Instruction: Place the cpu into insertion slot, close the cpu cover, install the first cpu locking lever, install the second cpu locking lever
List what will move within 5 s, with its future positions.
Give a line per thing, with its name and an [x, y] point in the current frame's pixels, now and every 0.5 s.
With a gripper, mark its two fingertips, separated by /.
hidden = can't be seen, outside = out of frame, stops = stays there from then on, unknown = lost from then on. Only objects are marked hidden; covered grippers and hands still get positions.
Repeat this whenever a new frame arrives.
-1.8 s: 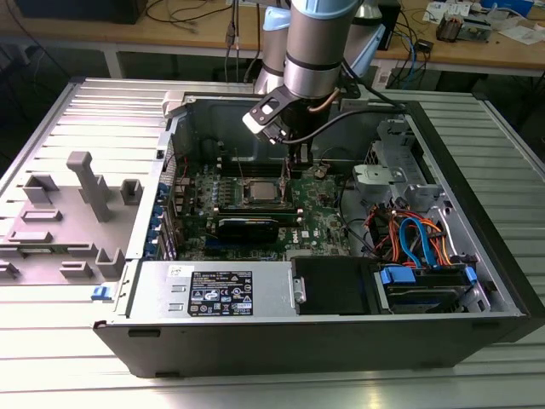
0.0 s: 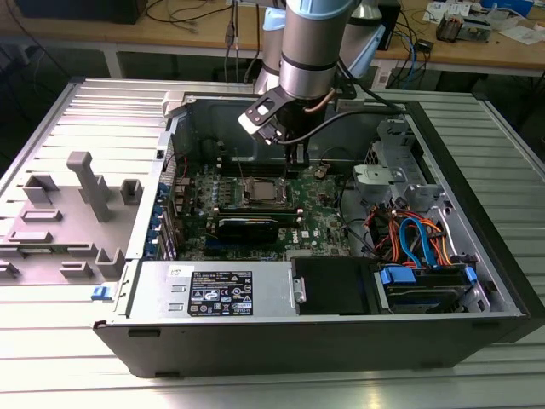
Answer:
gripper: [289, 177]/[289, 176] [287, 177]/[287, 176] [281, 177]/[281, 177] [275, 178]/[275, 178] [265, 178]/[265, 178] [258, 179]/[258, 179] [255, 182]/[255, 182] [252, 186]/[252, 186] stops

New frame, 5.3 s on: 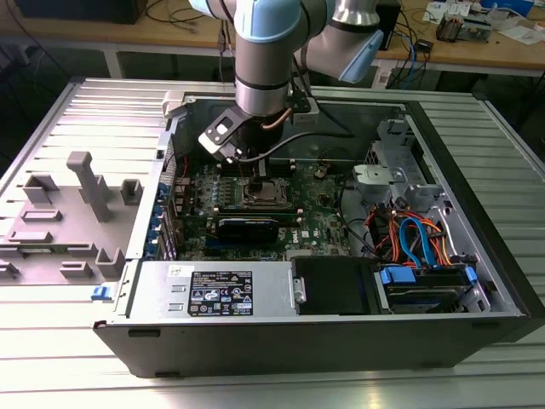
gripper: [256, 187]/[255, 187] [264, 188]/[264, 188] [264, 188]/[264, 188] [265, 188]/[265, 188] [265, 187]/[265, 187] [265, 186]/[265, 186] stops

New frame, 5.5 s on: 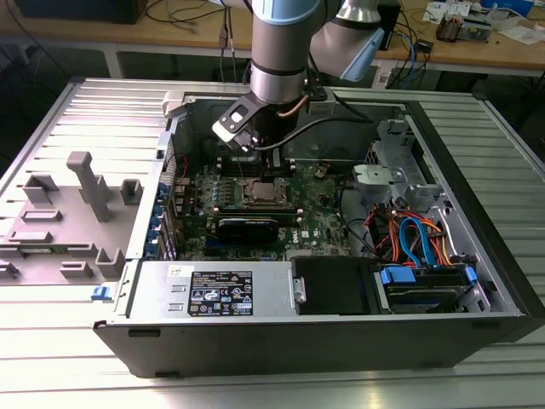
gripper: [266, 180]/[265, 180] [266, 180]/[265, 180] [266, 180]/[265, 180] [266, 177]/[266, 177] [266, 173]/[266, 173] [266, 167]/[266, 167] stops

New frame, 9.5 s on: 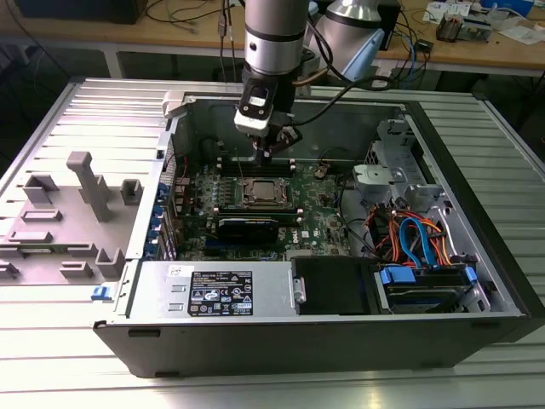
gripper: [262, 163]/[261, 162] [257, 163]/[256, 163] [250, 163]/[249, 163] [248, 164]/[248, 164] [240, 164]/[240, 164] [239, 165]/[239, 165] [235, 166]/[235, 166] [232, 166]/[231, 166] [232, 167]/[231, 167] [225, 167]/[225, 167] [225, 166]/[224, 166]

